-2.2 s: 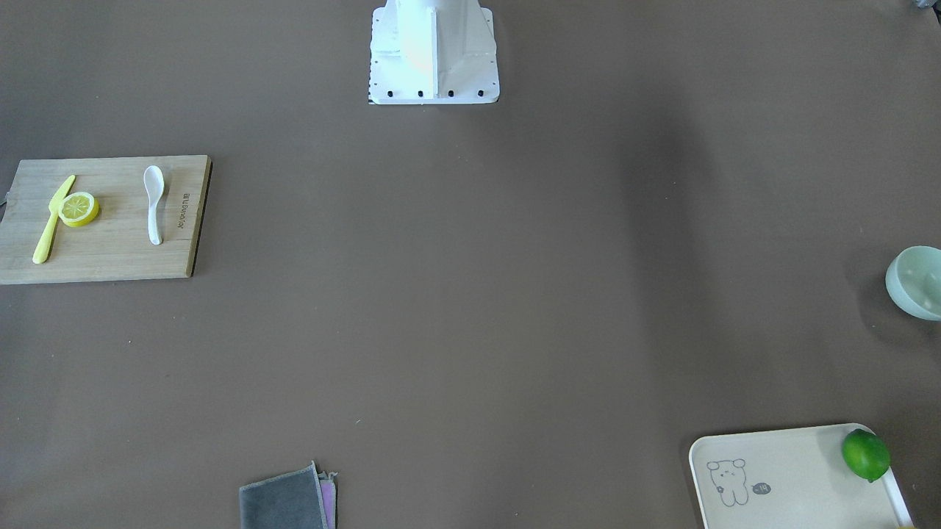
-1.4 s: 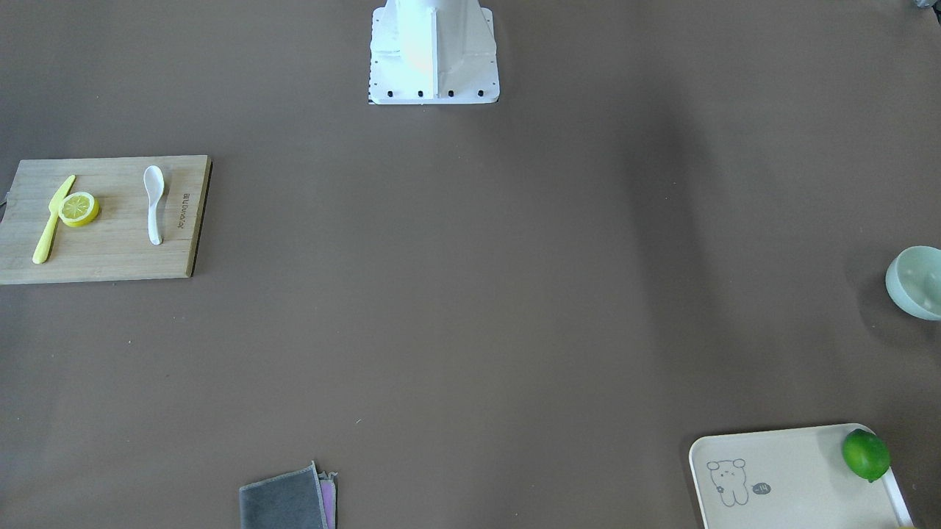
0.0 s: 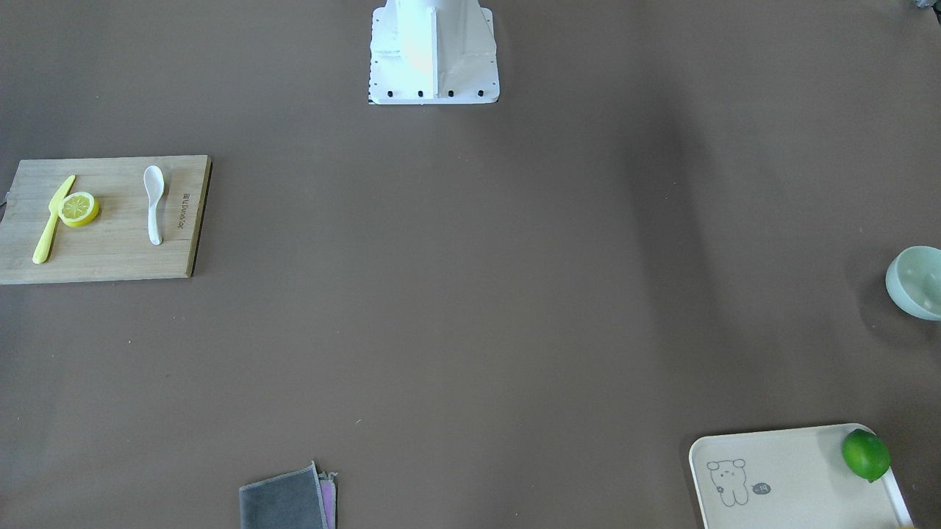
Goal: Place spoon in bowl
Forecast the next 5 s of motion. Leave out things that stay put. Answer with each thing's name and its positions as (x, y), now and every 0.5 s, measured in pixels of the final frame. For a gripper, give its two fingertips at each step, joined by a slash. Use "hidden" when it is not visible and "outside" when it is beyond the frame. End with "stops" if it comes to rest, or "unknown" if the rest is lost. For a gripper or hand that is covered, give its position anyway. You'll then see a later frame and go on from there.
robot's left gripper: outside outside outside outside outside outside outside outside outside/(929, 267) outside/(910, 267) (934, 266)/(917, 267)

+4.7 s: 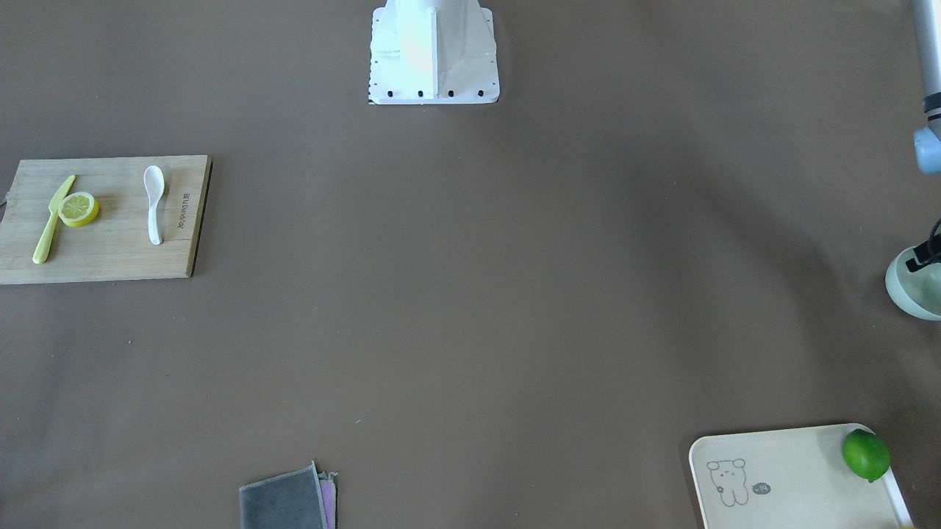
pale green bowl: (923, 282) (891, 295) (859, 307) (784, 316) (608, 314) (531, 289) (461, 262) (443, 254) stops
robot's left gripper: outside/(910, 266) (928, 270)/(924, 270) (924, 287)/(921, 288) (815, 311)/(813, 311) (636, 304)/(633, 305) (530, 277)/(528, 278) (486, 252)/(483, 252) (478, 246)/(475, 247) (489, 245)/(461, 248) (507, 247)/(458, 251) (508, 248)/(459, 252)
robot's right gripper: outside outside outside (30, 263)/outside (110, 240)/(54, 247) (159, 229)/(105, 236) (173, 220)/(120, 228) (175, 217)/(123, 224) (180, 216)/(128, 224) (178, 218)/(134, 224) (171, 220)/(135, 224)

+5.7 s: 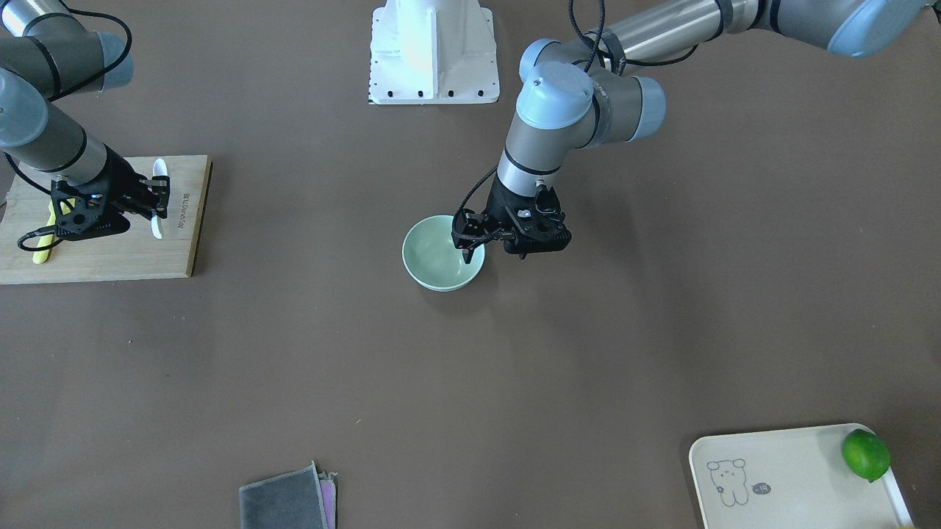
white spoon: (159, 197) (181, 208) (225, 226) (303, 257) (370, 266) (395, 267) (420, 267) (435, 267) stops
robot's left gripper: (520, 256)/(470, 259) (590, 277)/(537, 278) (659, 292)/(605, 288) (746, 300)/(688, 293) (808, 294)/(748, 286) (816, 291)/(756, 283) (817, 291)/(757, 284) (817, 296)/(758, 288) (815, 301)/(756, 292) (819, 294)/(761, 283) (912, 278)/(849, 264)
robot's right gripper: (166, 215)/(156, 217) (177, 217)/(167, 219) (224, 244)/(213, 246) (321, 282)/(310, 283) (386, 284)/(375, 285) (431, 287)/(420, 288) (439, 286)/(428, 287) (444, 280)/(434, 281) (466, 274)/(428, 278) (427, 254)/(363, 260) (218, 228)/(143, 240)

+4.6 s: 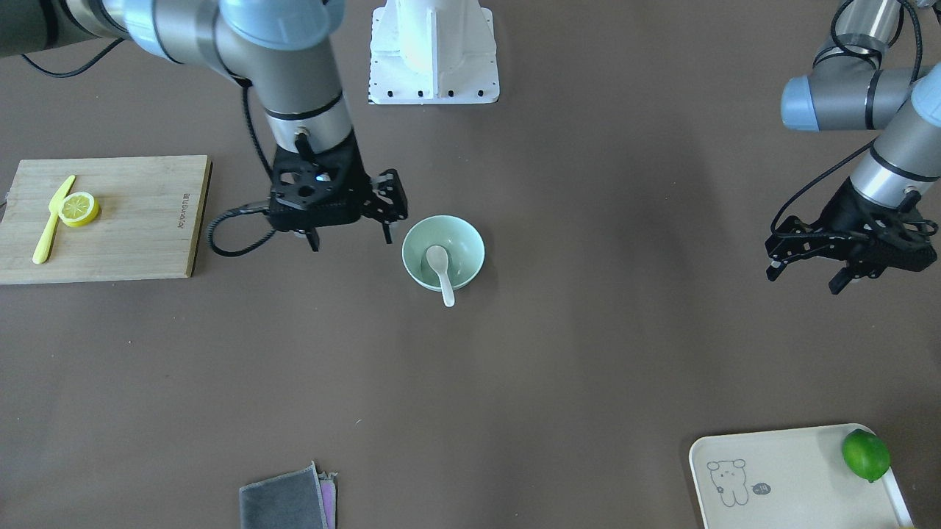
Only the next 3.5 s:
robot's left gripper: (827, 291)/(769, 279) (935, 274)/(870, 260) outside outside outside outside outside outside
robot's right gripper: (396, 244)/(330, 251) (172, 229)/(96, 242) outside outside outside outside stops

